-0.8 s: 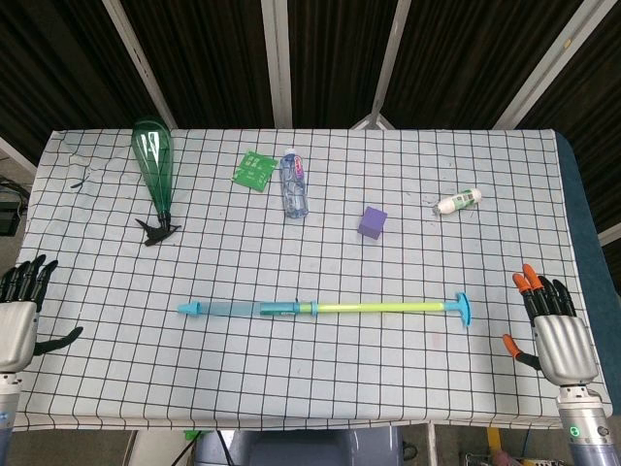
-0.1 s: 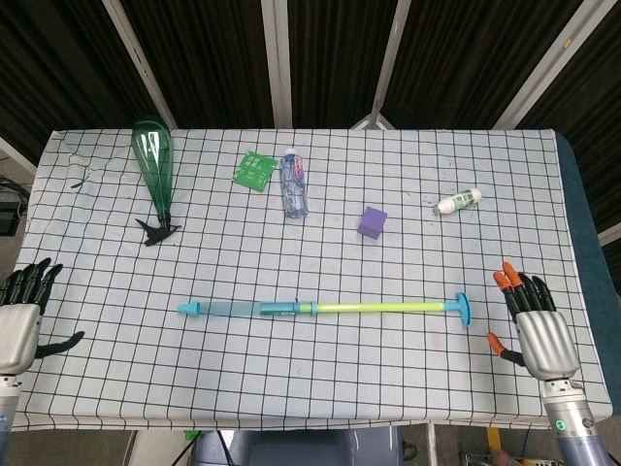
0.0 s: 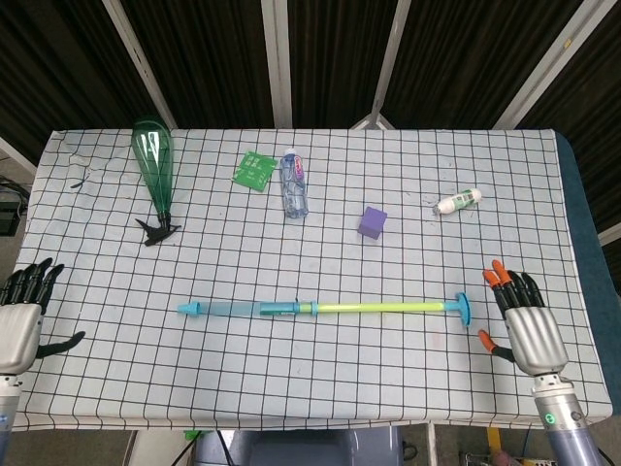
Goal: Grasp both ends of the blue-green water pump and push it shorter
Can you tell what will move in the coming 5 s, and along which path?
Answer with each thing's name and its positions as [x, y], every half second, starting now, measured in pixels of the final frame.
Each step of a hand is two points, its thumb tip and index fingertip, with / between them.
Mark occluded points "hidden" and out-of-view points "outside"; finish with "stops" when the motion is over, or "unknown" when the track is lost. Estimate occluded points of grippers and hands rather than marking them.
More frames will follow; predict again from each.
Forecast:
left robot hand: [84, 333]/[63, 265] [88, 332]/[69, 264] [89, 331]/[70, 263] [90, 330]/[70, 262] [92, 331]/[73, 262] [111, 319]/[98, 261] [145, 304]/[142, 263] [190, 307]/[187, 278] [199, 306]/[196, 289] [202, 305]/[199, 289] [208, 305]/[205, 289]
right robot hand: [480, 331]/[485, 271] [444, 320]/[441, 290] [440, 317]/[438, 294] [437, 315]/[437, 299] [435, 315]/[436, 303] [433, 316]/[434, 304] [432, 316]/[434, 305] [432, 316]/[434, 305] [433, 315]/[435, 304] [432, 313]/[434, 302] [428, 313]/[430, 301]

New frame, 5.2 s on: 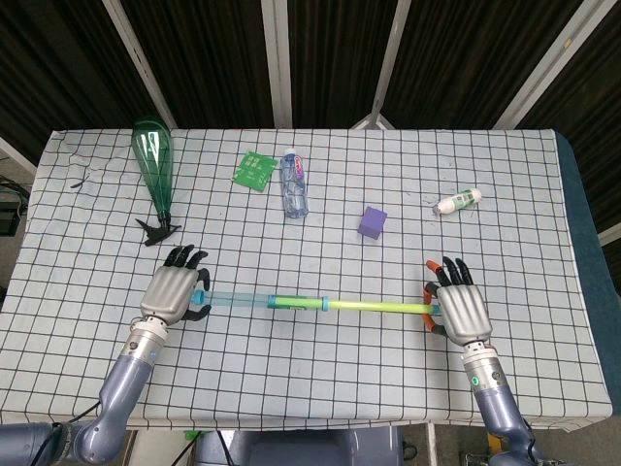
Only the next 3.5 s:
blue-green water pump: [320, 304] [315, 303] [309, 303] [304, 304] [301, 306] [301, 307] [303, 312] [303, 312]
left robot hand: [210, 306]/[207, 289] [211, 304]/[208, 287] [213, 306]/[211, 289] [222, 306]/[219, 289] [224, 307]/[222, 290] [227, 308]/[225, 290] [222, 316]/[226, 262] [208, 315]/[211, 259]
right robot hand: [425, 315]/[427, 303] [414, 315]/[417, 303] [399, 315]/[402, 303] [379, 317]/[381, 305] [371, 319]/[374, 308] [369, 319]/[372, 309] [385, 315]/[377, 263] [407, 317]/[401, 265]

